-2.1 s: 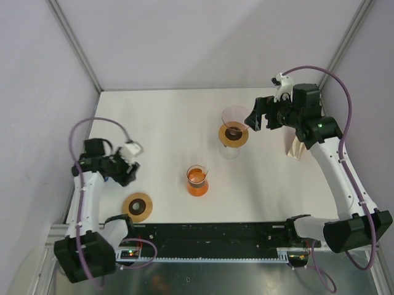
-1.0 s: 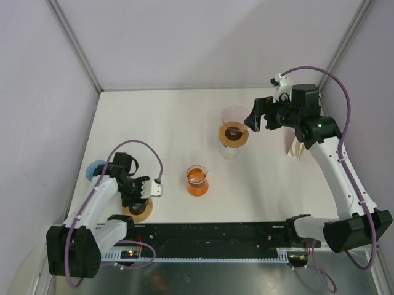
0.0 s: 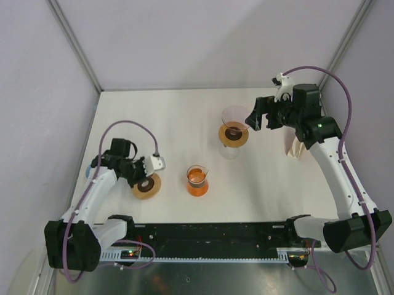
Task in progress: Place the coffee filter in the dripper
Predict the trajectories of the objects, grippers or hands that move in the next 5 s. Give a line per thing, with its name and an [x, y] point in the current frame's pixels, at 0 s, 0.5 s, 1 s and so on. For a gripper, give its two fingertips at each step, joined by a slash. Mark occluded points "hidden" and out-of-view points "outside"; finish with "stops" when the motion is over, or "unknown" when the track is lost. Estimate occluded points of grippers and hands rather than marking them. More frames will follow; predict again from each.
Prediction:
wooden ring dripper holder: [146, 185] [170, 165] [191, 174] [194, 176] [196, 175] [197, 174] stops
robot's left gripper: [146, 180]/[146, 180] [175, 158]/[175, 158] [193, 167]/[193, 167] [196, 169]/[196, 169] [198, 167]/[198, 167] [199, 165]/[199, 168] [196, 152]/[196, 165] [144, 131]/[153, 144] [87, 153]/[102, 157] [82, 164]/[95, 165] [92, 167]/[92, 167]
robot's right gripper: [247, 120]/[266, 116] [251, 114]/[270, 112] stops

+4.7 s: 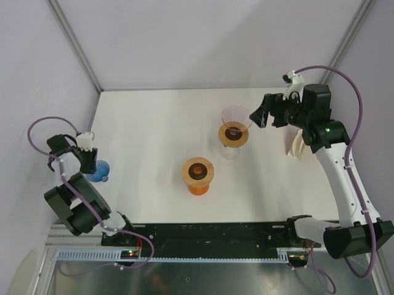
blue ribbed dripper cone: [97, 171] [102, 168] [141, 151] [173, 145] [183, 149] [191, 148] [196, 151] [195, 158] [196, 162] stops
robot's left gripper: [85, 169]/[95, 170] [94, 166]/[94, 166] [129, 143]/[129, 143] [176, 139]/[176, 139] [180, 142]/[180, 142] [178, 135]/[184, 143] [175, 128]/[184, 141] [185, 149]/[192, 159] [187, 155]/[190, 160] [190, 155]/[191, 156] [189, 155]/[190, 156]
robot's right gripper: [251, 116]/[270, 112] [250, 116]/[269, 113] [230, 124]/[248, 117] [190, 146]/[207, 135] [190, 146]/[194, 143] [197, 144]/[197, 144] [203, 148]/[203, 148] [202, 158]/[202, 158] stops

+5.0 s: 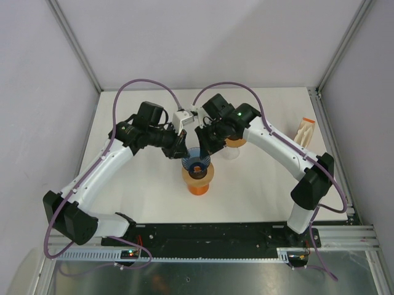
robot's left gripper: [189, 155]/[190, 156] [191, 155]/[192, 156] [191, 156]/[192, 157] [190, 156]/[191, 157] [188, 150]/[192, 158] [185, 137]/[193, 153] [162, 117]/[177, 131] [162, 117]/[177, 131] [164, 118]/[177, 132] stops
robot's right gripper: [202, 157]/[202, 157] [204, 158]/[204, 158] [203, 160]/[203, 160] [201, 158]/[203, 157] [199, 150]/[205, 147] [196, 142]/[214, 131] [278, 104]/[298, 105] [301, 133]/[307, 136] [301, 134]/[307, 137] [302, 127]/[307, 131] [296, 133]/[302, 136]

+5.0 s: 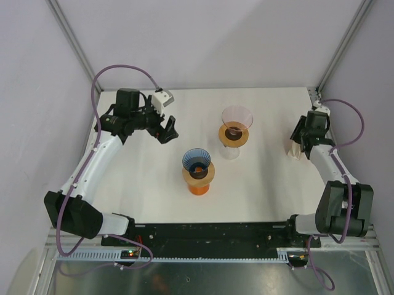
robot's right gripper: [295, 134]/[302, 137] [296, 138]/[304, 137] [290, 154]/[297, 150] [291, 155]/[296, 151] [291, 154]/[295, 150] [291, 154]/[295, 151] [291, 153]/[295, 150] [293, 151]/[295, 150] [295, 151]/[295, 151] [297, 146]/[297, 146] [299, 147]/[299, 147]

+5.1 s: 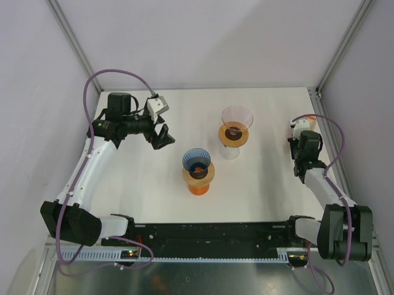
white paper coffee filter: hidden hidden hidden hidden [304, 133] [313, 116] [250, 123] [204, 144] [201, 149] stops
robot's left gripper: [165, 122]/[174, 140] [165, 122]/[175, 140] [165, 122]/[175, 140] [165, 122]/[175, 140] [165, 122]/[175, 140] [163, 120]/[173, 137] [155, 113]/[168, 131] [153, 115]/[167, 136] [192, 133]/[188, 165] [206, 147]/[193, 173] [197, 154]/[192, 164]
robot's right gripper: [299, 147]/[299, 147] [294, 147]/[301, 146] [295, 148]/[301, 148] [297, 146]/[297, 146] [306, 140]/[306, 140] [317, 116]/[317, 116] [259, 116]/[259, 116] [209, 142]/[209, 142] [203, 148]/[203, 148] [202, 149]/[202, 149] [203, 152]/[203, 152]

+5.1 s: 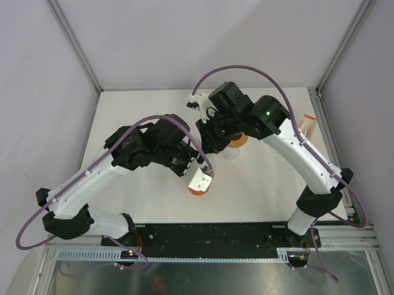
white paper coffee filter: [201, 152] [203, 150] [200, 146] [192, 144] [192, 149] [194, 154] [196, 156] [196, 155] [195, 157] stops
robot's left gripper: [197, 156]/[192, 164] [192, 157]/[192, 157] [195, 164]/[195, 164] [188, 157]/[188, 157] [189, 174]/[189, 174] [188, 172]/[188, 172] [191, 170]/[191, 170] [193, 166]/[188, 172] [195, 157]/[186, 174] [175, 137]/[180, 153] [186, 145]/[191, 155]
robot's right gripper: [203, 152]/[203, 152] [208, 148]/[208, 148] [215, 136]/[219, 133] [227, 146]/[234, 132] [219, 141]/[223, 127] [203, 140]/[207, 130] [196, 146]/[197, 144] [198, 156]/[198, 155] stops

